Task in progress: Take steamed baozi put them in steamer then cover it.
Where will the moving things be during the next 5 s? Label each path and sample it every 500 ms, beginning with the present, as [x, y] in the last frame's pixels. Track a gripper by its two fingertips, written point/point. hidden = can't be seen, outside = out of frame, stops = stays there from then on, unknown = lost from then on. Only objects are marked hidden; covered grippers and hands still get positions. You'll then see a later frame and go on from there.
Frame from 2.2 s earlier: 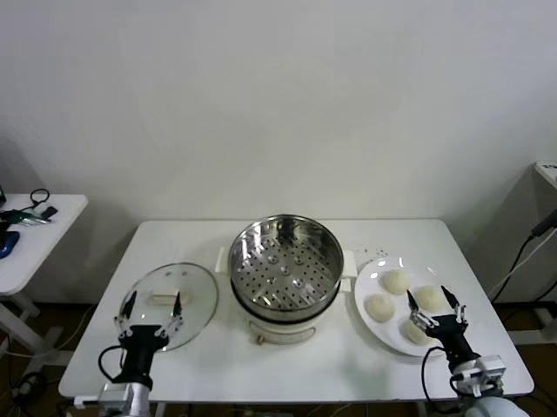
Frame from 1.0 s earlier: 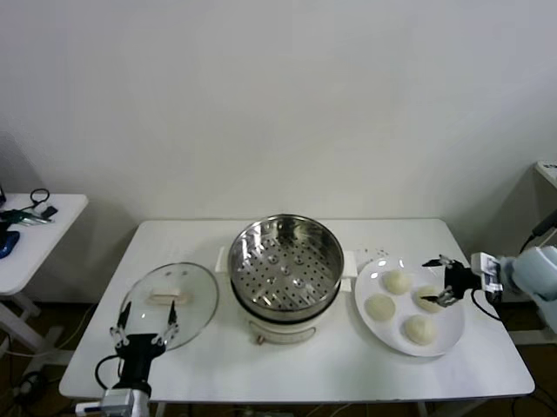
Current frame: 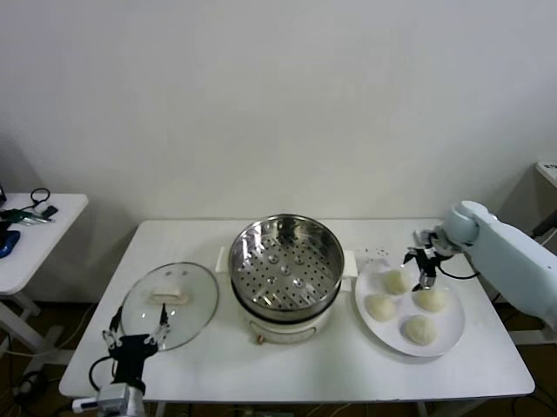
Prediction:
white baozi: [396, 281] [396, 279] [395, 277] [387, 259] [366, 219] [339, 228] [312, 237] [285, 247] stops
robot's left gripper: [120, 306]/[162, 302] [120, 305]/[161, 301] [118, 306]/[160, 302] [116, 307]/[158, 303] [118, 311]/[160, 306] [117, 315]/[159, 311] [116, 319]/[159, 315] stops
robot's right gripper: [402, 267]/[410, 294] [395, 271]/[404, 297] [395, 269]/[404, 293] [386, 245]/[398, 268] [344, 206]/[366, 225] [292, 214]/[320, 223] [273, 236]/[302, 239] [275, 248]/[303, 250] [275, 243]/[306, 245] [299, 218]/[330, 231] [364, 231]/[381, 261]

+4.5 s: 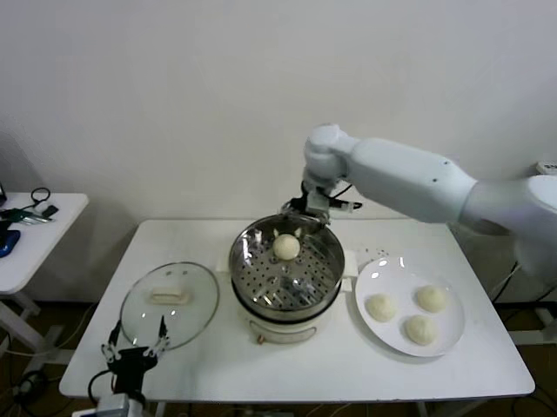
white baozi: [380, 307] [380, 307] [380, 307] [380, 307] [380, 307] [380, 306] [379, 274] [360, 230] [308, 209] [264, 234] [262, 261]
robot's left gripper: [119, 320]/[161, 315] [118, 320]/[161, 315] [115, 323]/[158, 318] [116, 327]/[159, 322] [116, 328]/[158, 323] [116, 328]/[159, 323] [119, 328]/[162, 323] [127, 330]/[169, 325] [129, 328]/[172, 324] [123, 326]/[168, 321] [120, 323]/[164, 318]
robot's right gripper: [299, 218]/[330, 231] [364, 231]/[381, 261] [388, 275]/[399, 306] [390, 293]/[399, 323] [380, 293]/[388, 322] [380, 296]/[386, 321] [382, 268]/[389, 293] [357, 204]/[361, 229] [295, 197]/[299, 223] [263, 230]/[268, 256] [263, 255]/[269, 280]

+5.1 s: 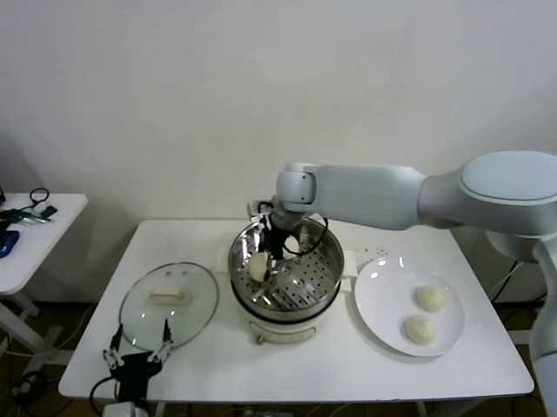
white baozi: [420, 329] [420, 329] [420, 329] [420, 329] [420, 329] [420, 329] [420, 329] [420, 329] [416, 315] [399, 275] [359, 241]
robot's left gripper: [121, 323]/[164, 318] [121, 323]/[165, 318] [122, 324]/[166, 319] [118, 326]/[163, 321] [115, 329]/[160, 323] [114, 333]/[159, 326] [113, 336]/[157, 329] [114, 336]/[159, 330] [115, 336]/[160, 330] [118, 336]/[162, 330] [127, 328]/[170, 324]
robot's right gripper: [262, 257]/[268, 282] [262, 257]/[268, 286] [284, 237]/[294, 266] [349, 243]/[362, 274] [401, 281]/[414, 312] [416, 308]/[429, 340] [420, 315]/[433, 346] [417, 317]/[430, 345] [413, 309]/[426, 334] [390, 258]/[413, 279] [343, 229]/[372, 241]

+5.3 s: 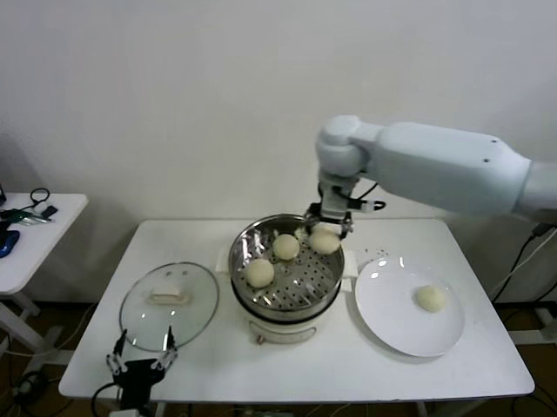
white baozi: [325, 240] [296, 274] [291, 294] stops
white baozi: [430, 298] [430, 298] [430, 298] [430, 298] [430, 298] [430, 298] [430, 298] [430, 298] [430, 298] [428, 295] [403, 280]
robot's left gripper: [124, 328]/[168, 325] [123, 331]/[166, 326] [123, 333]/[167, 328] [123, 334]/[166, 330] [124, 329]/[168, 325] [120, 329]/[164, 325] [117, 332]/[162, 327] [116, 336]/[160, 330] [116, 337]/[160, 331] [116, 338]/[161, 333] [122, 337]/[166, 332]
robot's right gripper: [306, 241]/[337, 246] [281, 281]/[312, 279] [278, 297]/[310, 294] [276, 287]/[312, 285] [307, 238]/[338, 256] [383, 240]/[399, 270] [430, 272]/[443, 302] [435, 283]/[445, 311] [431, 288]/[441, 315] [429, 287]/[436, 311] [409, 254]/[413, 277]

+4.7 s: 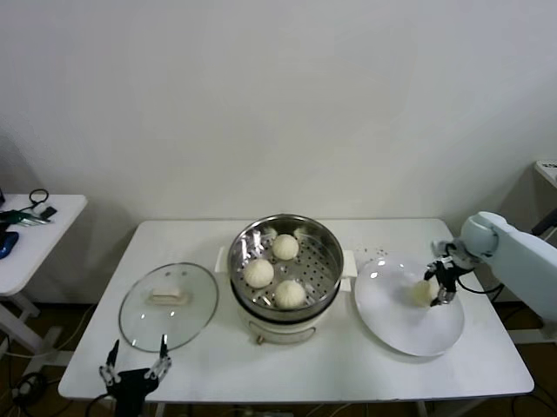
white baozi: [426, 293] [387, 272] [347, 251] [315, 238] [314, 260] [313, 265] stops
robot's left gripper: [117, 339]/[161, 333] [126, 334]/[170, 329] [137, 324]/[180, 322] [139, 321]/[182, 320] [139, 320]/[181, 319] [143, 316]/[185, 315] [141, 316]/[183, 315] [139, 310]/[181, 309] [133, 300]/[176, 300] [128, 292]/[171, 297] [141, 286]/[167, 305]
robot's right gripper: [426, 282]/[432, 306] [391, 233]/[394, 256] [341, 210]/[343, 234] [317, 232]/[321, 257] [317, 251]/[322, 276] [316, 252]/[322, 280] [314, 233]/[321, 262] [318, 206]/[317, 237] [337, 189]/[321, 216] [370, 204]/[345, 221] [406, 229]/[377, 240]

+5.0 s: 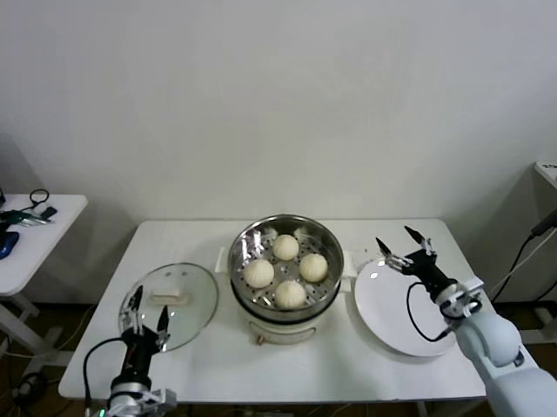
glass lid with white handle: [169, 307] [169, 306] [169, 306] [169, 306] [168, 306] [161, 303] [147, 291] [132, 279] [196, 261] [256, 253] [284, 257]
robot's left gripper: [141, 286]/[167, 305] [165, 280]/[172, 302] [168, 274]/[170, 295] [167, 268]/[169, 289] [168, 267]/[171, 282] [166, 275]/[166, 278] [148, 264]/[148, 266] [133, 243]/[134, 245] [192, 224]/[193, 226] [261, 213]/[261, 216] [286, 219]/[286, 222]
robot's right gripper: [406, 229]/[377, 240] [417, 253]/[387, 263] [419, 258]/[389, 268] [416, 262]/[386, 273] [415, 265]/[385, 276] [414, 266]/[384, 277] [416, 262]/[386, 274] [411, 257]/[382, 270] [411, 258]/[383, 270] [425, 260]/[396, 271] [430, 260]/[401, 271]

